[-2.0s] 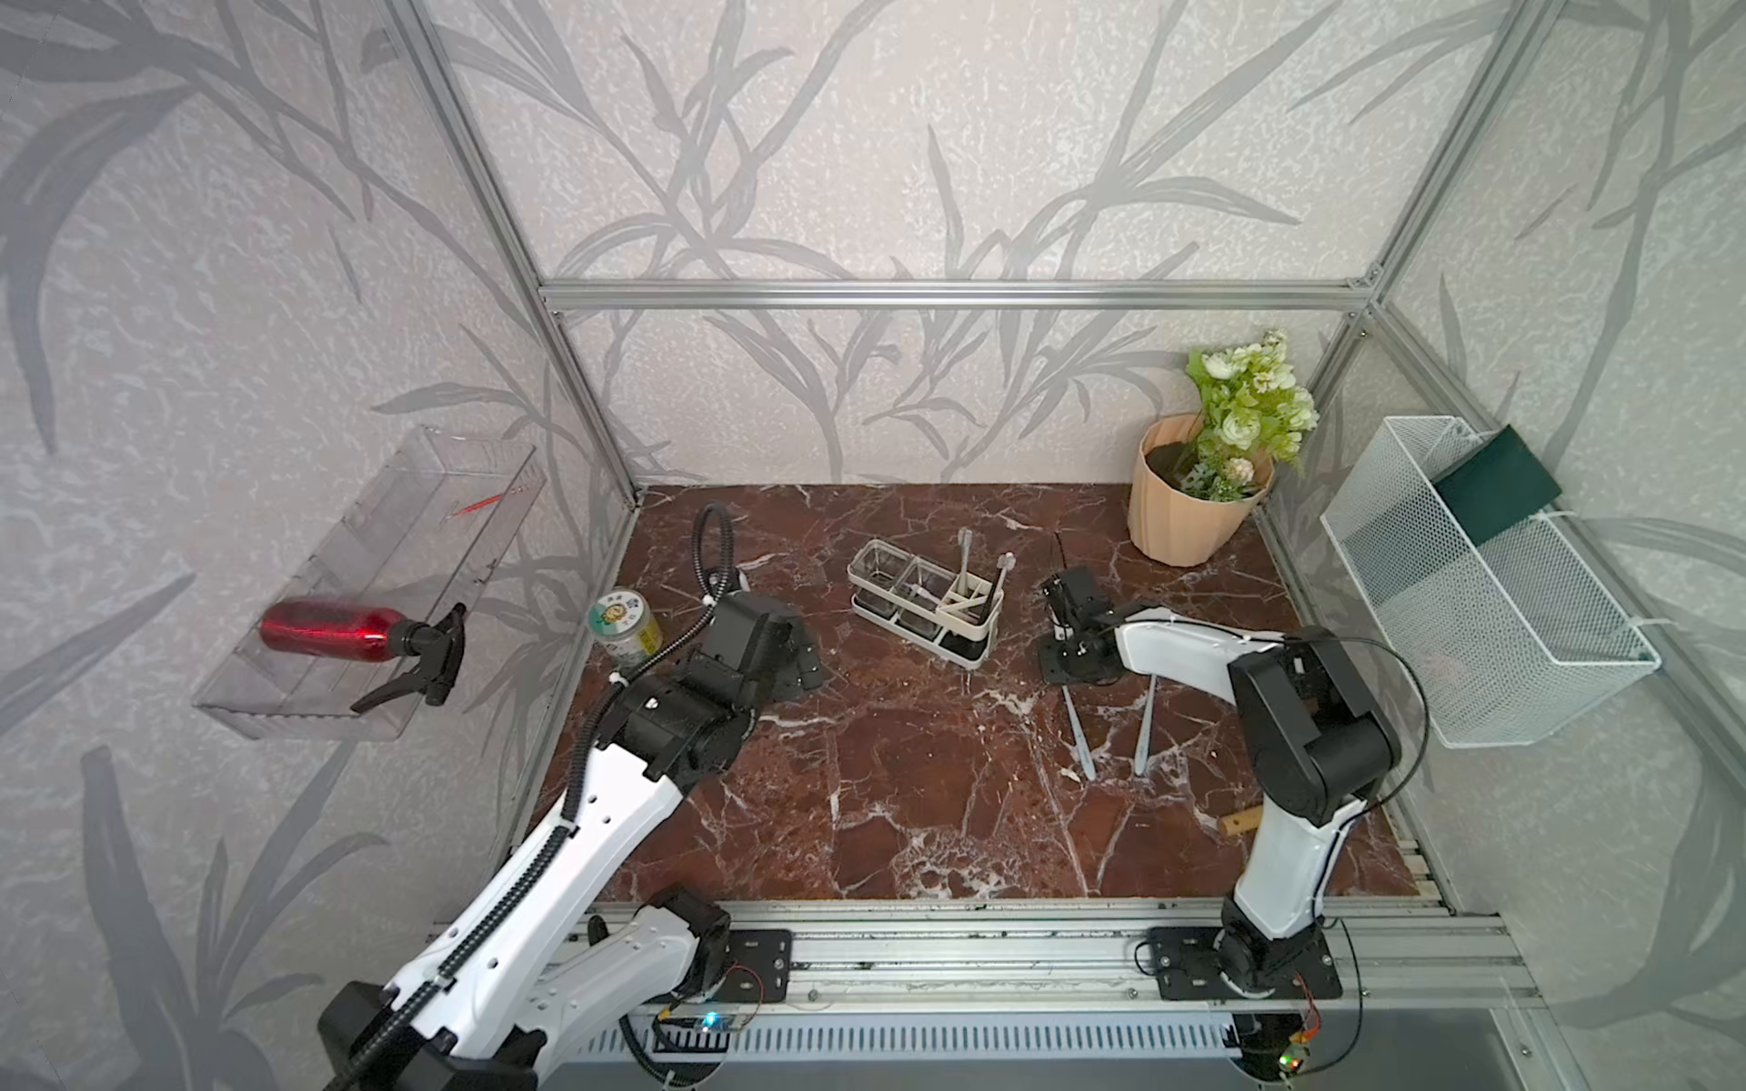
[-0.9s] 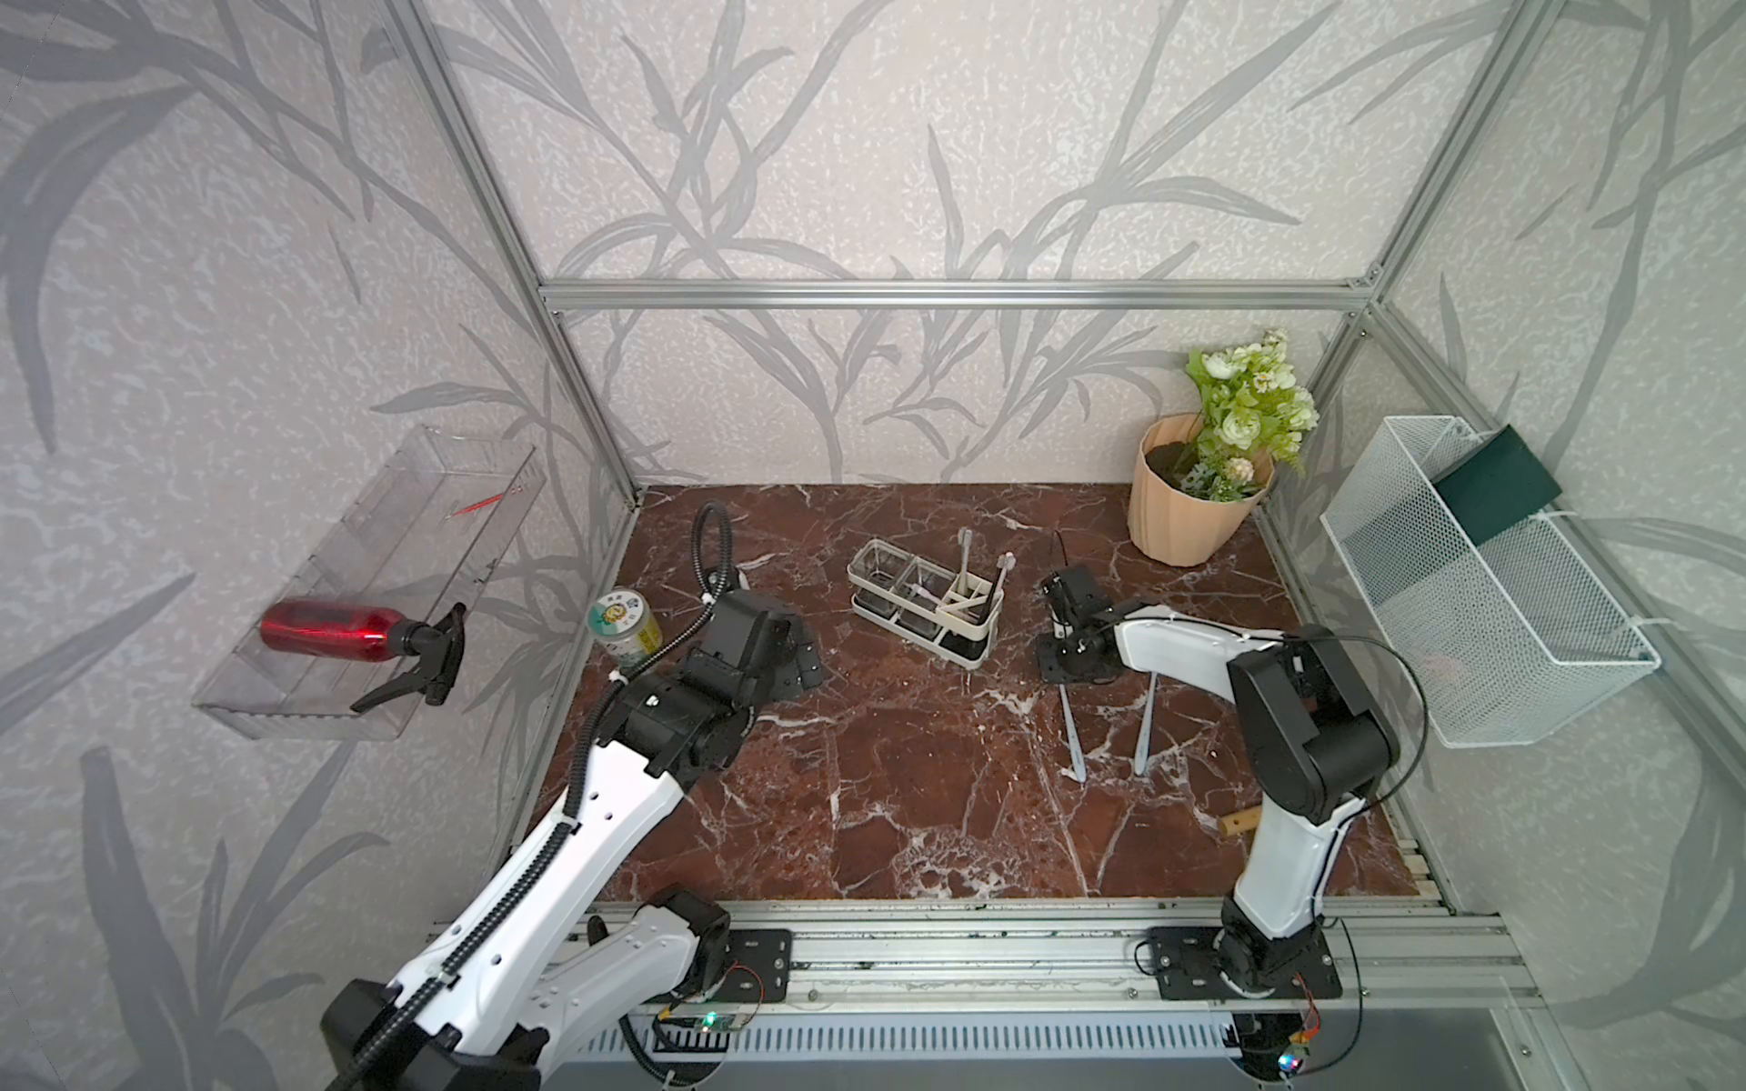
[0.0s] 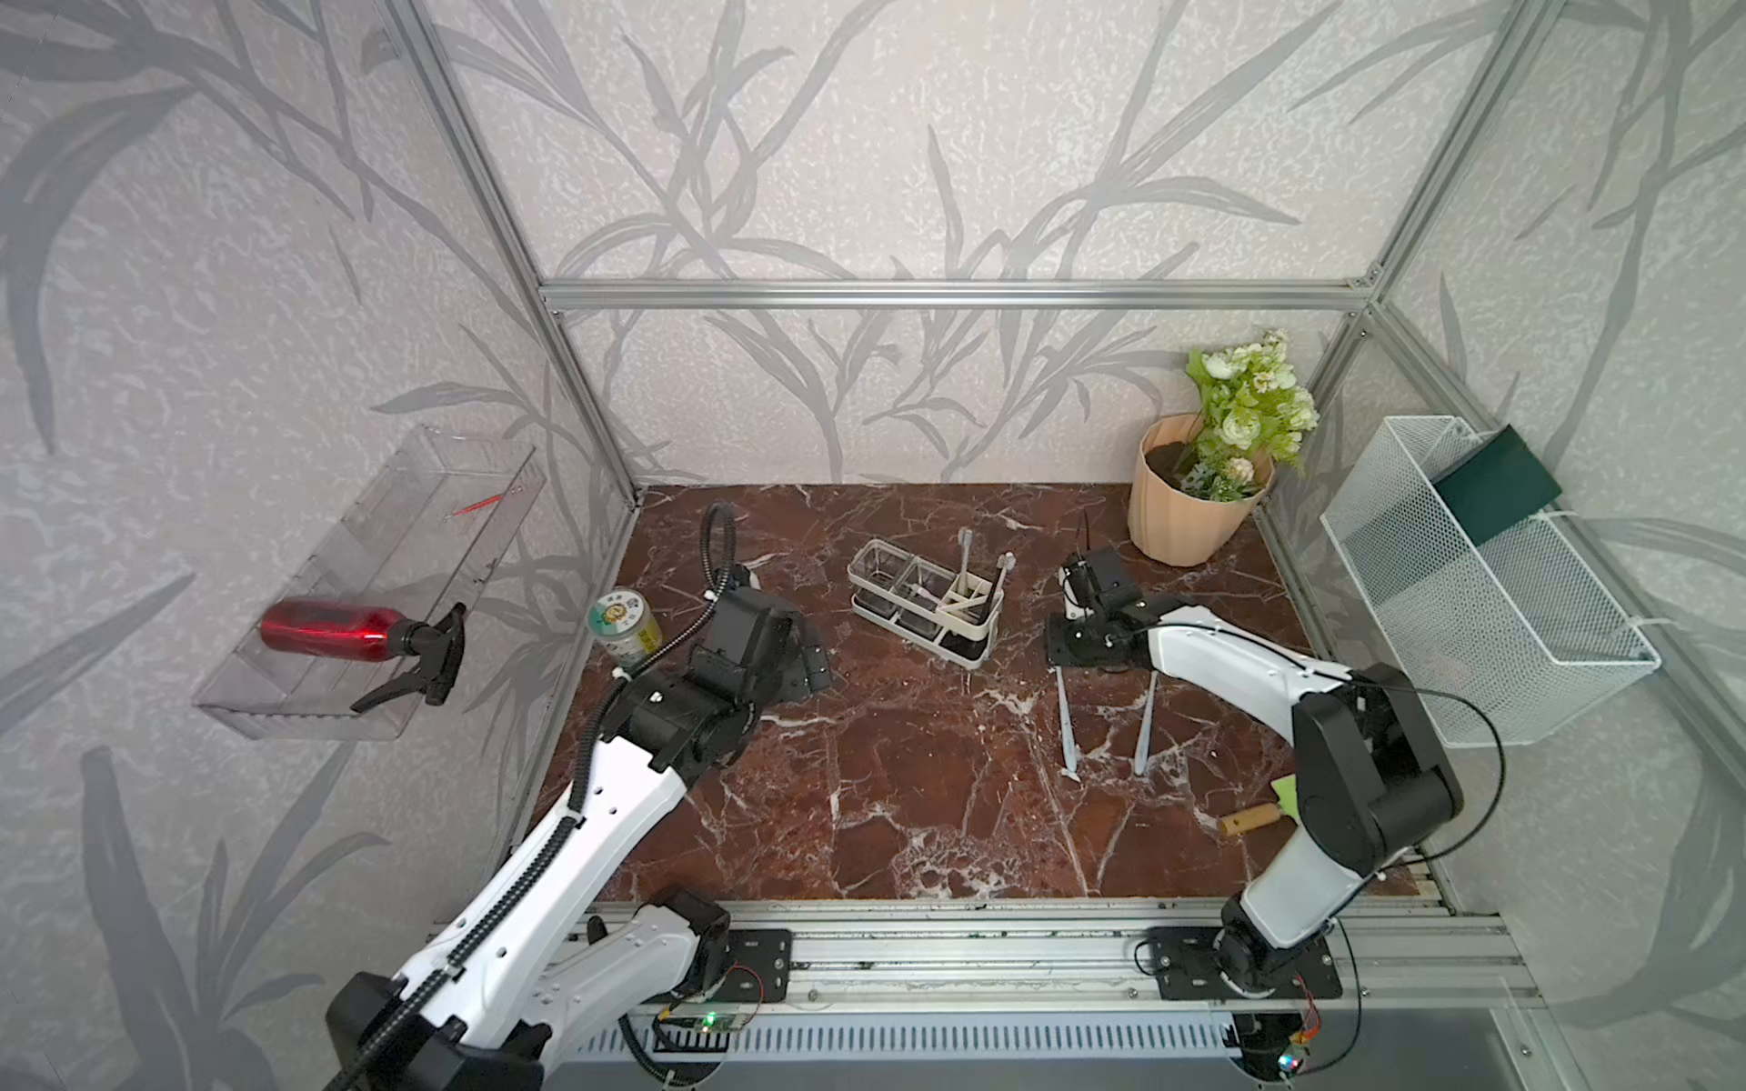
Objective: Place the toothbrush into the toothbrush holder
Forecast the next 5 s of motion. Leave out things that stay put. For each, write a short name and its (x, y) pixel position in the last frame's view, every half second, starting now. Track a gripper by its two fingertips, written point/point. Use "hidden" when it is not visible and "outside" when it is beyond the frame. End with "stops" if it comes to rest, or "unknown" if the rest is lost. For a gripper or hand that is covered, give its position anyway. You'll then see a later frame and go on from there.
grey toothbrush: (1064, 717) (1069, 698) (1050, 685) (1035, 676) (1031, 676) (1031, 674) (1031, 674) (1031, 674) (999, 678) (981, 684) (979, 693)
robot's left gripper: (737, 666)/(812, 647) (842, 704)/(899, 682) (947, 723)/(1001, 709) (1017, 725)/(1066, 712) (1040, 726)/(1068, 718) (1046, 723)/(1059, 719) (1044, 721)/(1050, 719) (1044, 721)/(1048, 720) (988, 759)/(992, 759) (957, 772)/(961, 774) (952, 772)/(956, 774)
robot's right gripper: (1053, 646)/(1057, 646) (1057, 618)/(1061, 618) (1033, 602)/(1037, 603) (1019, 607)/(1023, 607) (1015, 604)/(1019, 604) (1014, 603)/(1019, 603) (1014, 603)/(1019, 603) (1014, 603)/(1019, 603) (1020, 594)/(1052, 596) (987, 637)/(1015, 637) (982, 657)/(999, 657)

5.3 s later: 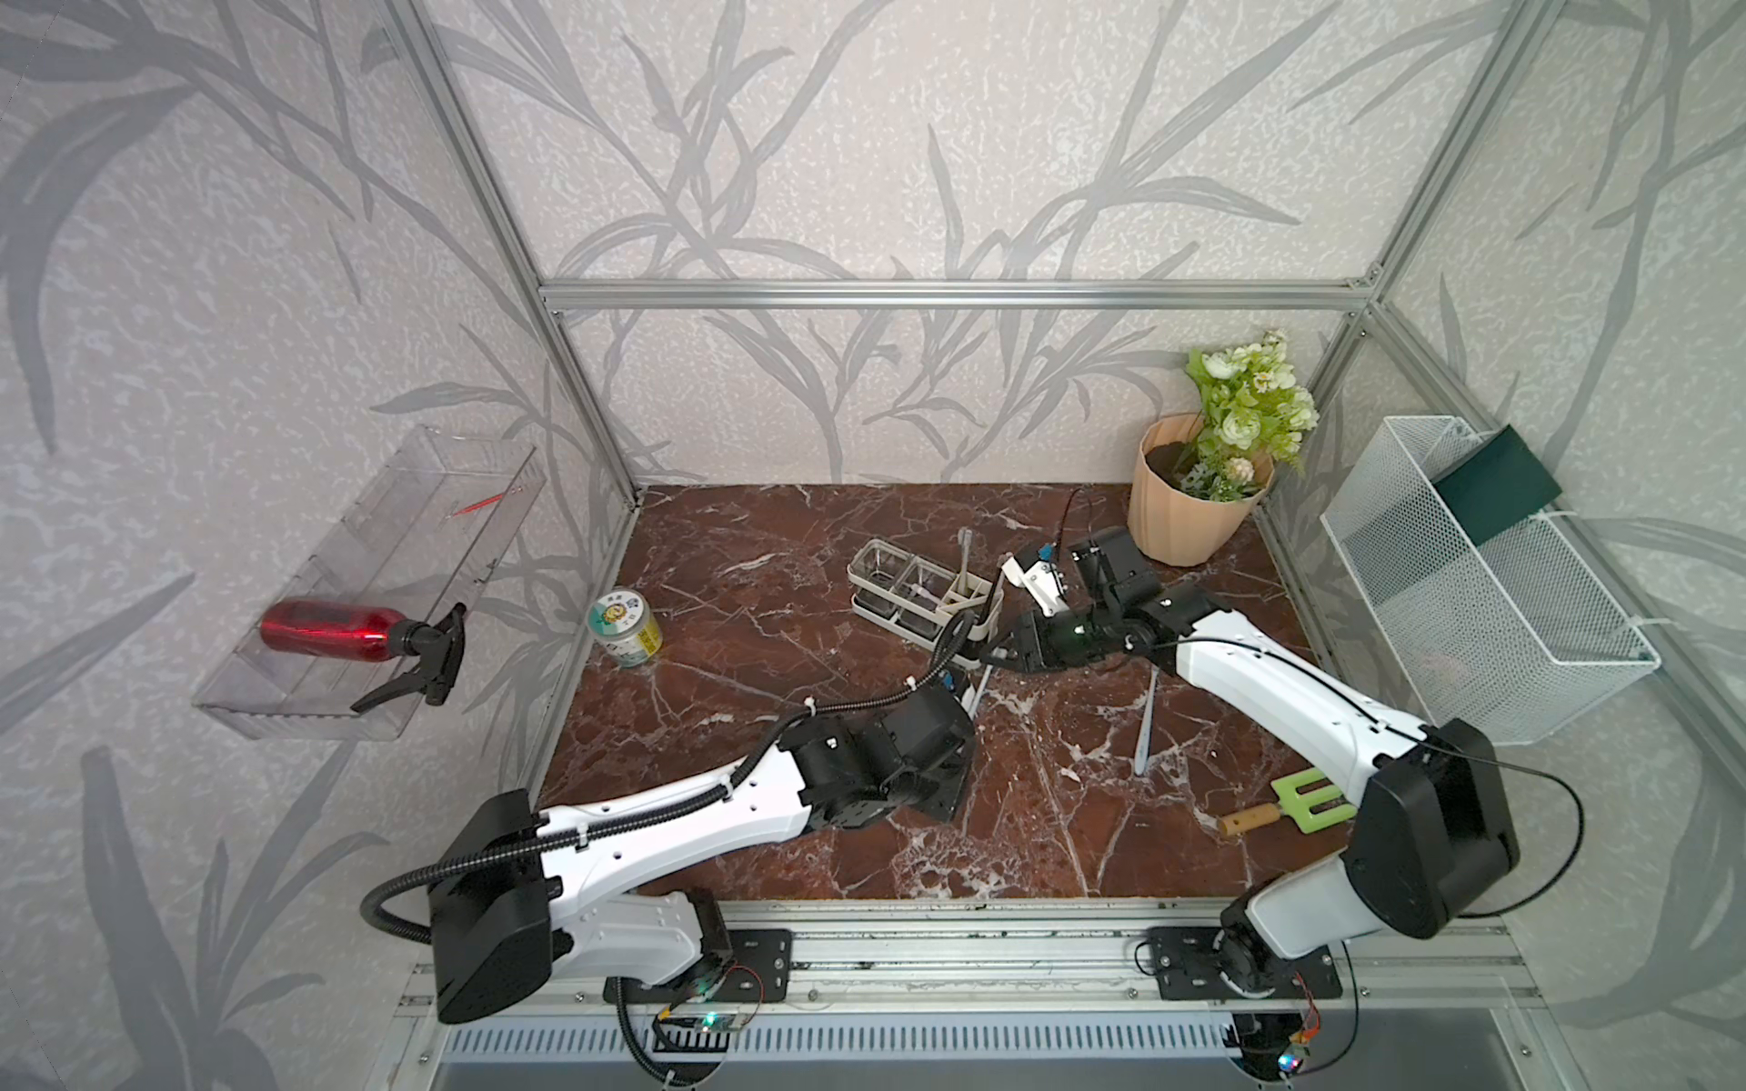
grey toothbrush: (977, 698) (977, 700) (977, 702) (982, 668) (990, 603) (987, 585) (979, 581) (952, 586) stops
robot's left gripper: (951, 771)/(955, 773) (951, 770)/(955, 772) (943, 767)/(953, 772) (888, 708)/(960, 736) (747, 657)/(823, 645) (727, 661)/(803, 642) stops
robot's right gripper: (981, 657)/(993, 657) (980, 658)/(985, 658) (979, 659)/(983, 659) (988, 631)/(993, 630) (1013, 542)/(1018, 540) (996, 527)/(1002, 526) (986, 533)/(991, 532) (969, 559)/(974, 557) (963, 567)/(969, 564) (958, 575)/(972, 568) (959, 562)/(990, 549)

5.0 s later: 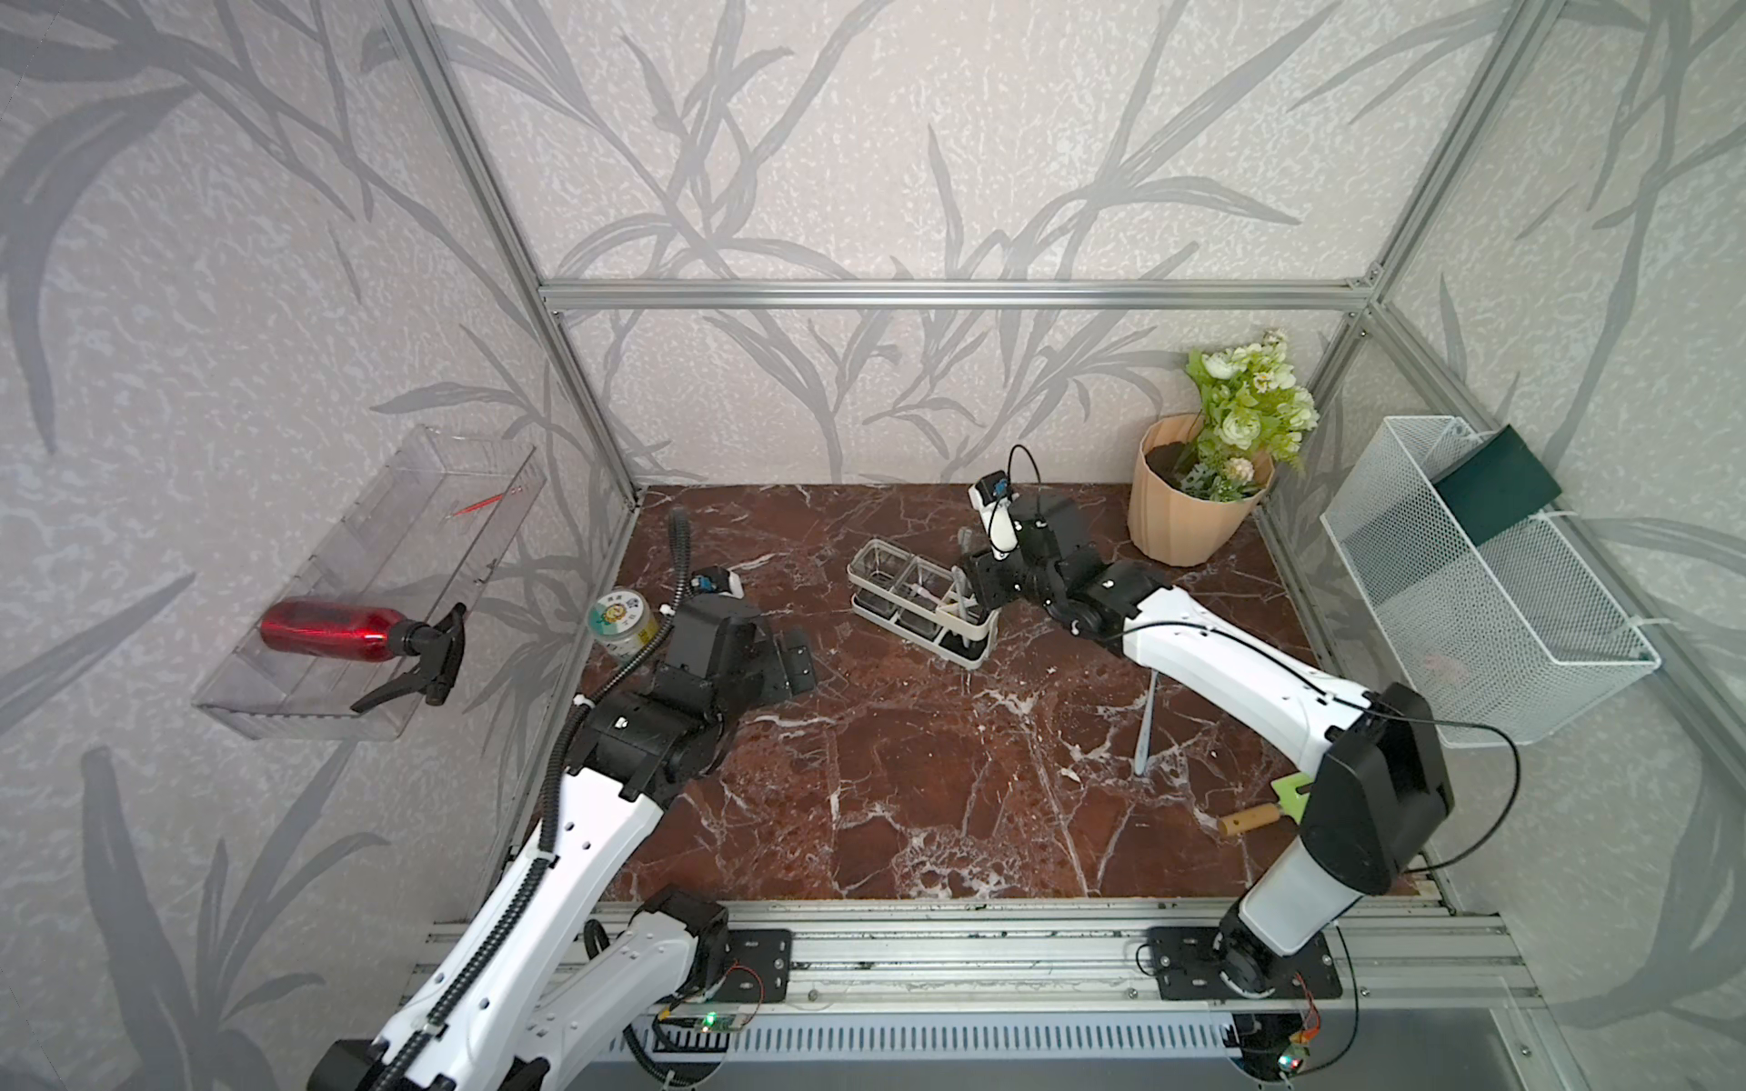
grey toothbrush: (1146, 723) (1146, 723) (1146, 723) (1146, 723) (1146, 723) (1146, 723) (1142, 721) (1140, 718) (1128, 716) (1107, 713) (1087, 707)
robot's left gripper: (728, 664)/(801, 644) (727, 664)/(801, 644) (731, 664)/(804, 645) (734, 666)/(807, 647) (735, 667)/(808, 648) (736, 667)/(808, 648) (736, 667)/(808, 648) (736, 667)/(808, 649) (739, 668)/(811, 649) (759, 672)/(828, 654) (764, 674)/(832, 655)
robot's right gripper: (959, 562)/(990, 549) (1011, 578)/(1050, 567) (1111, 656)/(1152, 660) (1132, 660)/(1173, 667) (1139, 670)/(1171, 677) (1145, 670)/(1164, 674) (1146, 669)/(1157, 672) (1146, 669)/(1151, 670) (1127, 658)/(1131, 659) (1111, 654)/(1115, 655) (1093, 643)/(1098, 644)

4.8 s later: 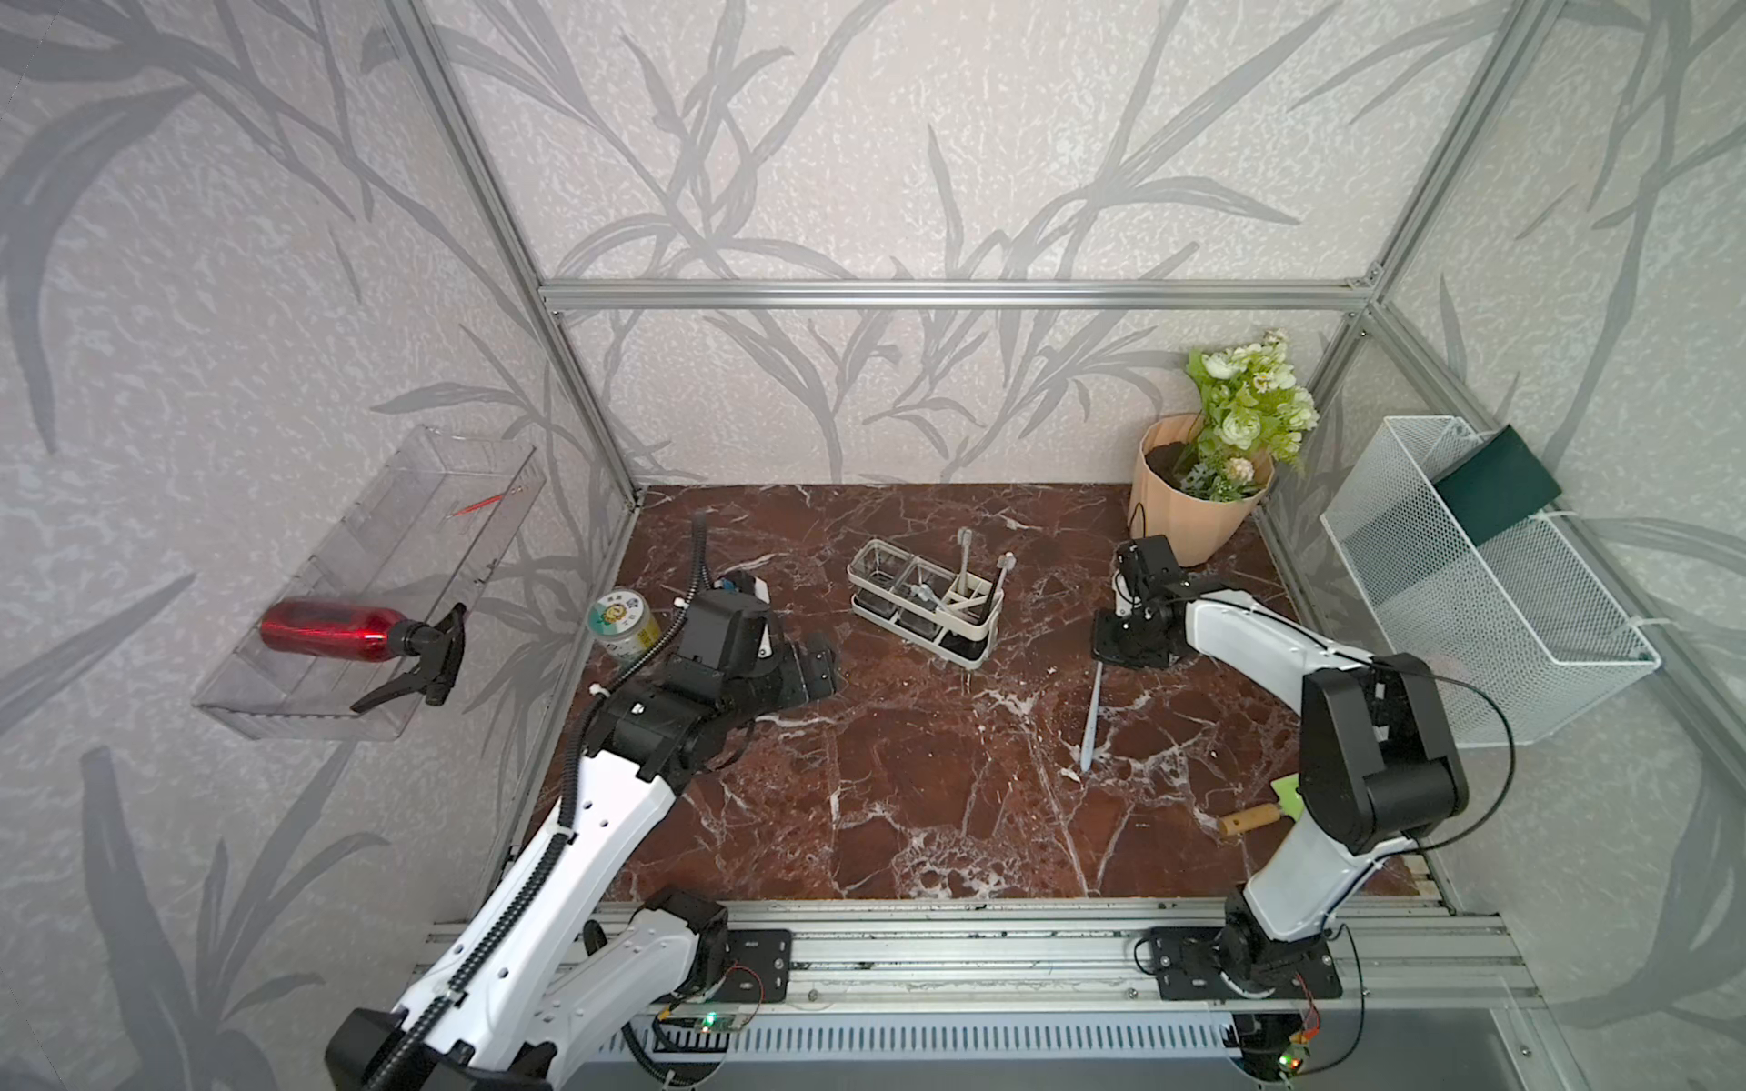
grey toothbrush: (1094, 712) (1076, 701) (1079, 703) (1074, 704) (1072, 704) (1075, 705) (1085, 712) (1070, 707) (1060, 690) (1049, 688) (1039, 679)
robot's left gripper: (762, 673)/(831, 654) (767, 674)/(835, 655) (771, 675)/(839, 657) (773, 676)/(841, 658) (773, 676)/(841, 659) (774, 676)/(842, 659) (774, 677)/(842, 660) (780, 679)/(847, 662) (835, 696)/(897, 682) (930, 718)/(985, 709) (1014, 728)/(1061, 724)
robot's right gripper: (1098, 652)/(1103, 653) (1085, 640)/(1088, 641) (1079, 642)/(1079, 643) (1079, 666)/(1103, 671) (1083, 660)/(1103, 664) (1085, 658)/(1098, 660) (1086, 660)/(1089, 660) (1064, 647)/(1068, 648) (1059, 629)/(1063, 630) (1049, 620)/(1053, 621) (1034, 612)/(1038, 613)

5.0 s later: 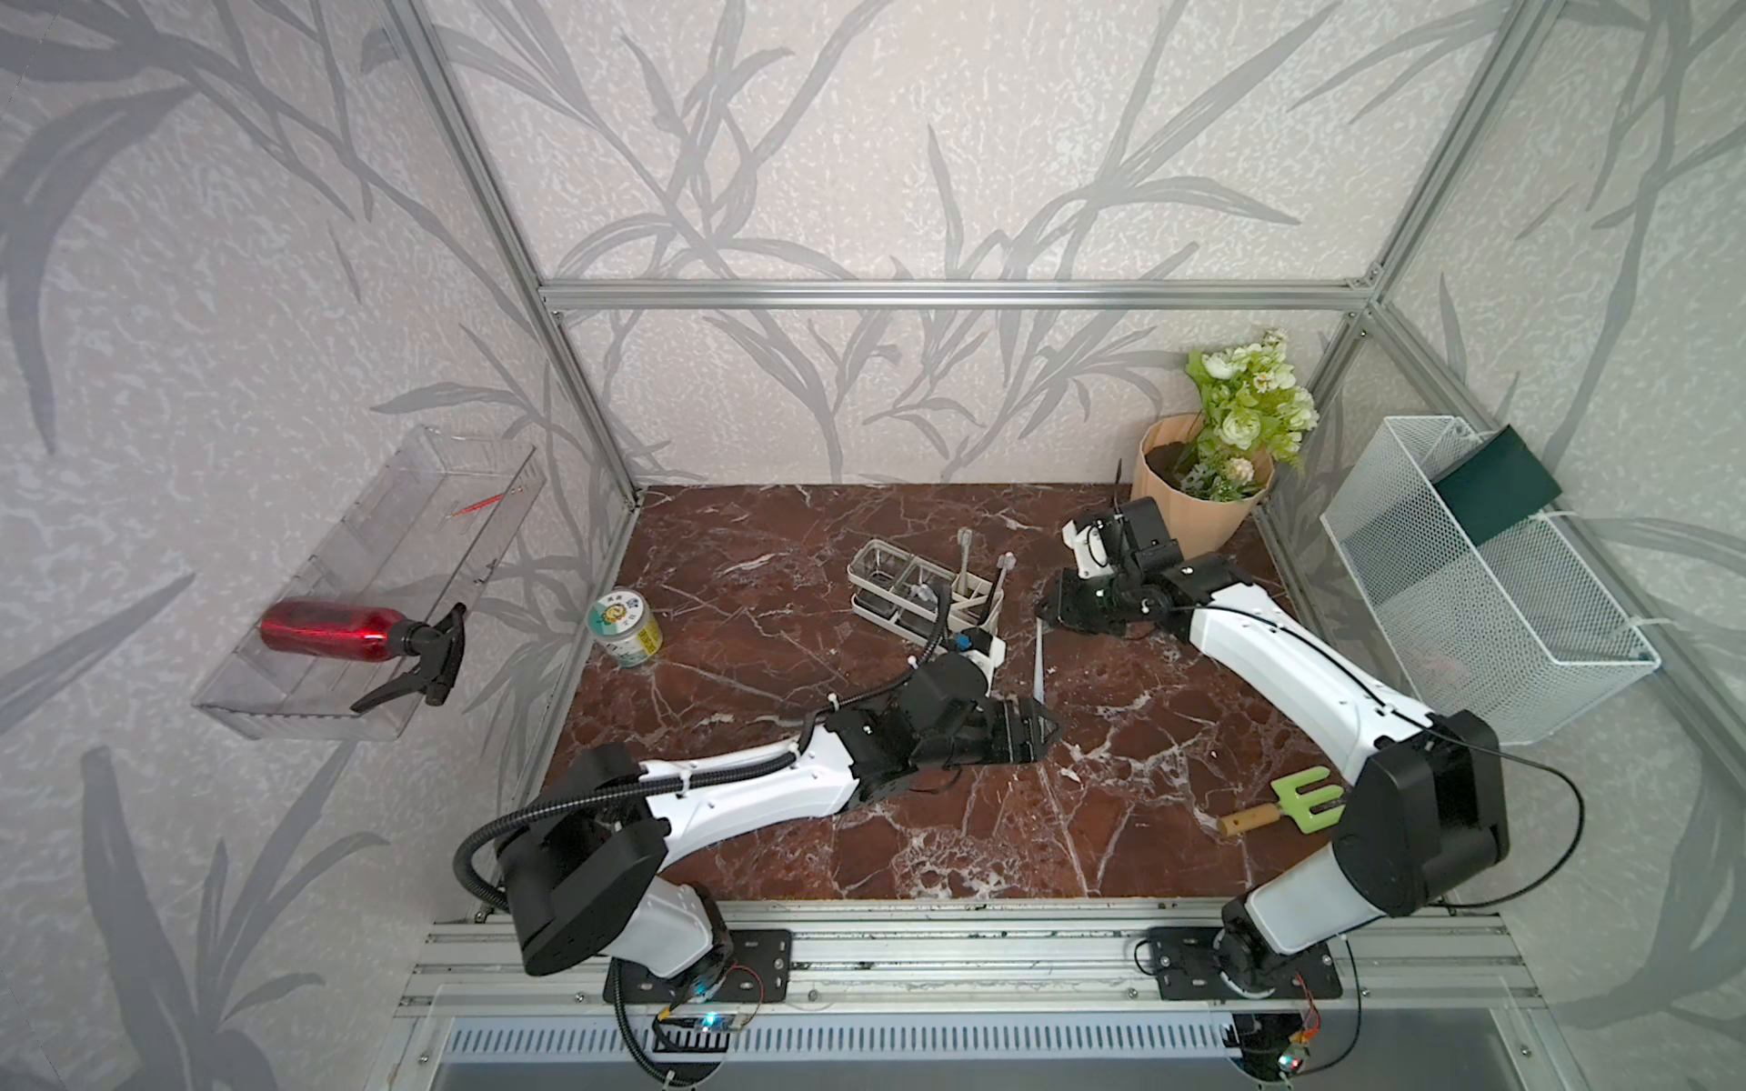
grey toothbrush: (1039, 679) (1037, 679) (1031, 679) (1022, 680) (1003, 681) (1001, 687) (997, 695) (993, 698) (993, 698) (990, 684) (978, 618)
robot's left gripper: (1014, 728)/(1061, 724) (1030, 731)/(1055, 728) (1039, 726)/(1050, 725) (1040, 727)/(1045, 726) (1005, 747)/(1009, 747) (970, 770)/(975, 772) (967, 766)/(971, 768) (966, 765)/(971, 767) (966, 765)/(970, 767) (933, 731)/(986, 755) (764, 644)/(838, 631)
robot's right gripper: (1034, 612)/(1038, 613) (1031, 610)/(1035, 611) (1026, 613)/(1029, 613) (1026, 612)/(1030, 613) (1022, 609)/(1050, 614) (1006, 638)/(1028, 640) (1004, 654)/(1020, 656) (1002, 655)/(1011, 656) (1000, 654)/(1004, 655) (1005, 648)/(1010, 649) (984, 552)/(990, 550)

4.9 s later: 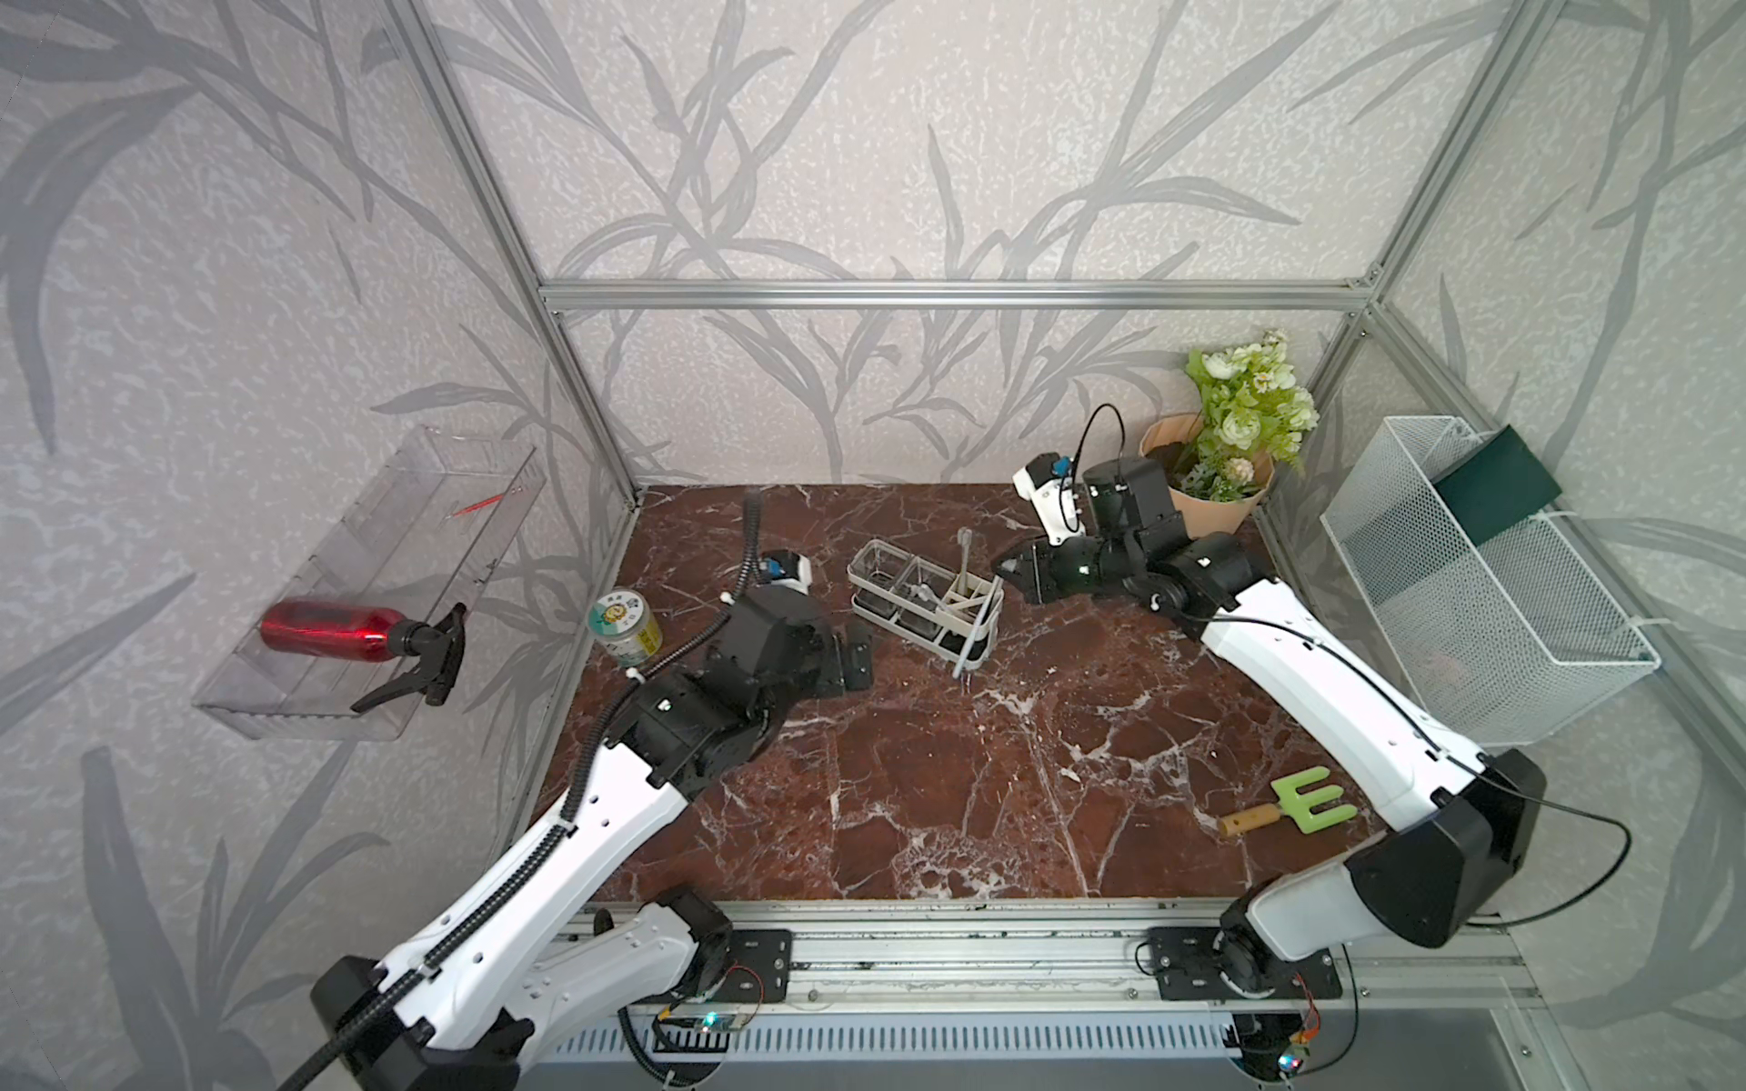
grey toothbrush: (977, 625) (985, 589) (971, 592) (978, 583) (982, 579) (978, 584) (970, 588) (962, 592) stops
robot's left gripper: (797, 643)/(872, 639) (730, 670)/(800, 644) stops
robot's right gripper: (992, 567)/(997, 566) (990, 531)/(996, 529) (976, 538)/(982, 536) (982, 529)/(987, 527) (993, 517)/(999, 515) (988, 531)/(993, 529) (982, 555)/(987, 553) (969, 555)/(975, 553) (966, 565)/(971, 563) (967, 573)/(972, 571) (958, 583)/(985, 570)

